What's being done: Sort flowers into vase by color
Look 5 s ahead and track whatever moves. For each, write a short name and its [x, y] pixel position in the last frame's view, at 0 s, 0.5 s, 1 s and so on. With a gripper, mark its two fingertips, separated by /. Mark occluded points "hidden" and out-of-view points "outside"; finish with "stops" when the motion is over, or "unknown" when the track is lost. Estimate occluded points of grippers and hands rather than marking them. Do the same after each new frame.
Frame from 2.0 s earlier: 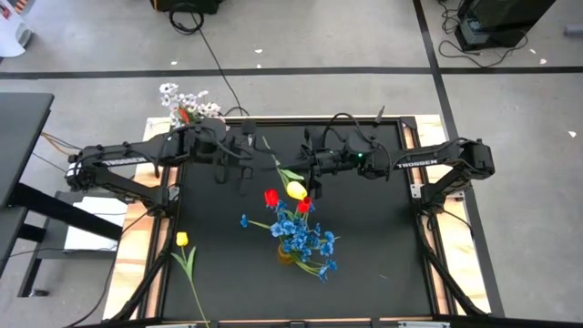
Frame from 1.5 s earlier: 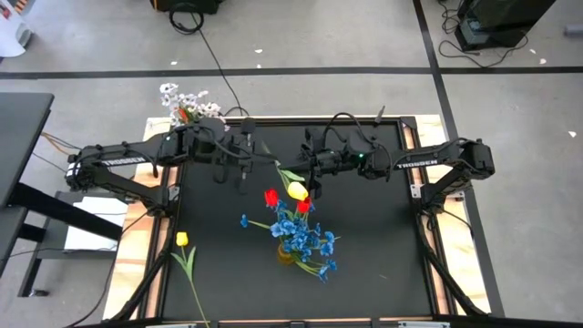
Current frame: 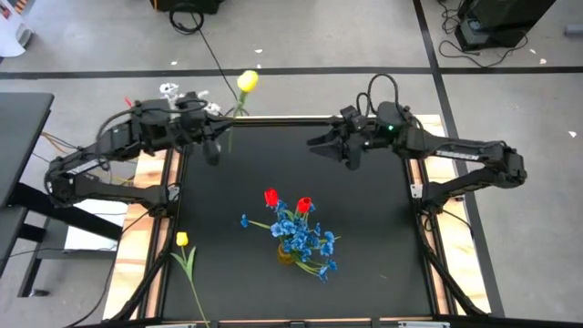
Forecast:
yellow tulip: [240, 102] [218, 97] [219, 109] [204, 103] [172, 91] [156, 94] [162, 119] [168, 120] [175, 121] [181, 121] [185, 114]
robot's left gripper: [236, 121]/[236, 121] [211, 119]/[211, 119] [224, 126]/[224, 126] [220, 122]/[220, 122] [178, 107]/[178, 107] [173, 105]/[173, 105] [182, 129]/[182, 129] [193, 135]/[193, 135] [175, 124]/[175, 124] [189, 121]/[189, 122] [195, 109]/[195, 109]
robot's right gripper: [310, 149]/[307, 142] [339, 125]/[340, 120] [358, 128]/[359, 123] [364, 124]/[364, 121] stops

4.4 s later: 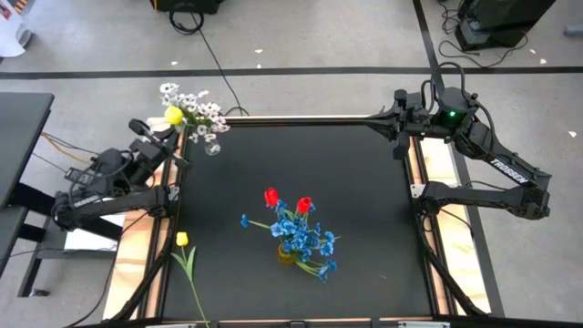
yellow tulip: [180, 122] [185, 115] [189, 108] [194, 106] [201, 110] [196, 112] [201, 118] stops
robot's left gripper: [185, 122]/[185, 122] [193, 110]/[193, 110] [194, 108]/[194, 108] [198, 113]/[198, 113] [193, 113]/[203, 116] [187, 113]/[199, 113] [196, 119]/[207, 126] [191, 136]/[199, 143] [206, 138]/[212, 145] [194, 161]/[199, 166] [206, 186]/[212, 191]
robot's right gripper: [364, 122]/[364, 119] [364, 122]/[364, 119] [364, 122]/[364, 119] [364, 122]/[364, 119] [364, 122]/[364, 119] [364, 122]/[364, 119] [364, 122]/[364, 119] [364, 122]/[364, 119] [364, 122]/[364, 119] [360, 116]/[360, 114] [325, 156]/[325, 154]

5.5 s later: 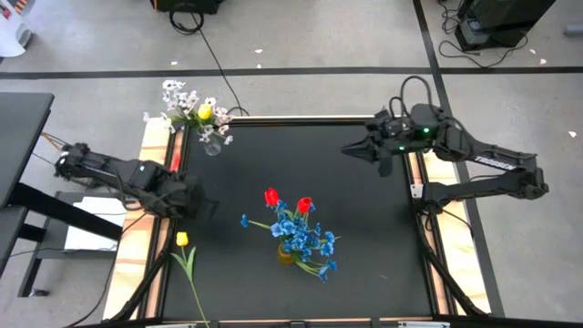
yellow tulip: [189, 271] [189, 271] [189, 271] [189, 271] [188, 270] [189, 267] [194, 263] [219, 207] [247, 152] [266, 125] [279, 116]
robot's left gripper: [198, 217]/[207, 219] [186, 255]/[197, 256] [186, 266]/[197, 268] [177, 271]/[192, 275] [181, 272]/[191, 275] [187, 276]/[187, 277] [192, 270]/[192, 271] [222, 215]/[222, 215] [240, 154]/[240, 154] [264, 128]/[264, 128] [274, 126]/[275, 126]
robot's right gripper: [341, 152]/[341, 150] [353, 149]/[353, 148] [352, 151]/[352, 149] [355, 154]/[355, 152] [361, 154]/[361, 152] [365, 154]/[365, 152] [366, 155]/[365, 153] [350, 144]/[349, 142] [326, 138]/[325, 135] [309, 131]/[307, 123] [277, 126]/[274, 112]

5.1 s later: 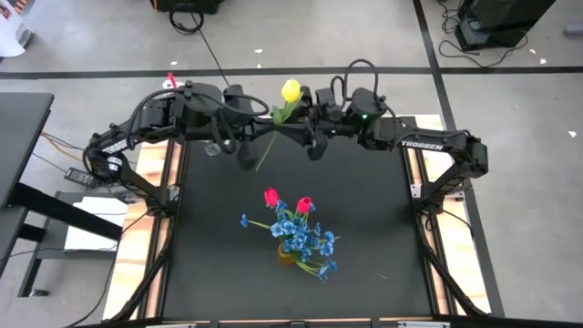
yellow tulip: [281, 114] [286, 114] [289, 116] [297, 117] [304, 117] [297, 115] [284, 106] [240, 92] [231, 89] [224, 87] [216, 84]
robot's left gripper: [275, 126]/[275, 127] [275, 126]/[275, 128] [272, 131]/[277, 146] [295, 134]/[299, 147] [303, 132]/[304, 138] [304, 136]/[304, 136] [295, 125]/[295, 126] [247, 106]/[248, 106] [239, 104]/[240, 104] stops
robot's right gripper: [275, 124]/[273, 112] [277, 117]/[277, 115] [281, 114]/[281, 114] [290, 131]/[289, 131] [297, 128]/[297, 127] [296, 128]/[296, 127] [301, 120]/[300, 112] [343, 119]/[344, 110] [369, 126]/[369, 124] [373, 131]/[373, 131] [374, 137]/[374, 135]

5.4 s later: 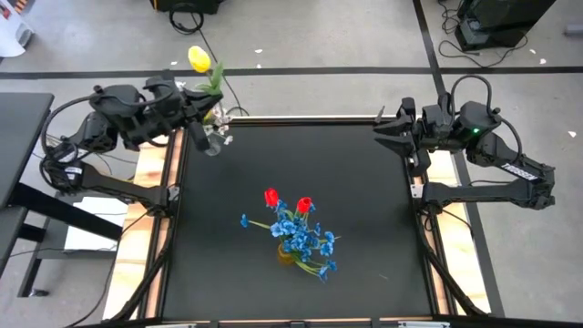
yellow tulip: [209, 81] [186, 86] [177, 97] [168, 108] [165, 115] [169, 117] [177, 115] [180, 114] [181, 122] [178, 121] [179, 118]
robot's left gripper: [221, 94]/[222, 95] [197, 97]/[197, 97] [193, 116]/[194, 116] [184, 118]/[185, 119] [177, 115]/[178, 115] [178, 115]/[178, 115] [185, 112]/[186, 113] [188, 111]/[192, 112] [178, 107]/[190, 108] [181, 108]/[188, 109] [183, 103]/[183, 103]

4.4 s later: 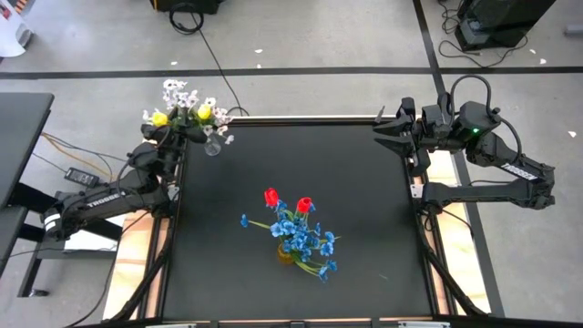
yellow tulip: [178, 121] [178, 118] [179, 115] [182, 115] [186, 116] [190, 117] [194, 118] [194, 118] hidden hidden [194, 118]
robot's left gripper: [179, 107]/[187, 108] [183, 104]/[183, 104] [186, 103]/[186, 103] [187, 98]/[187, 98] [191, 100]/[196, 101] [181, 101]/[198, 105] [177, 93]/[194, 99] [206, 100]/[214, 112] [228, 109]/[231, 119] [232, 114]/[234, 121] [239, 145]/[239, 147]

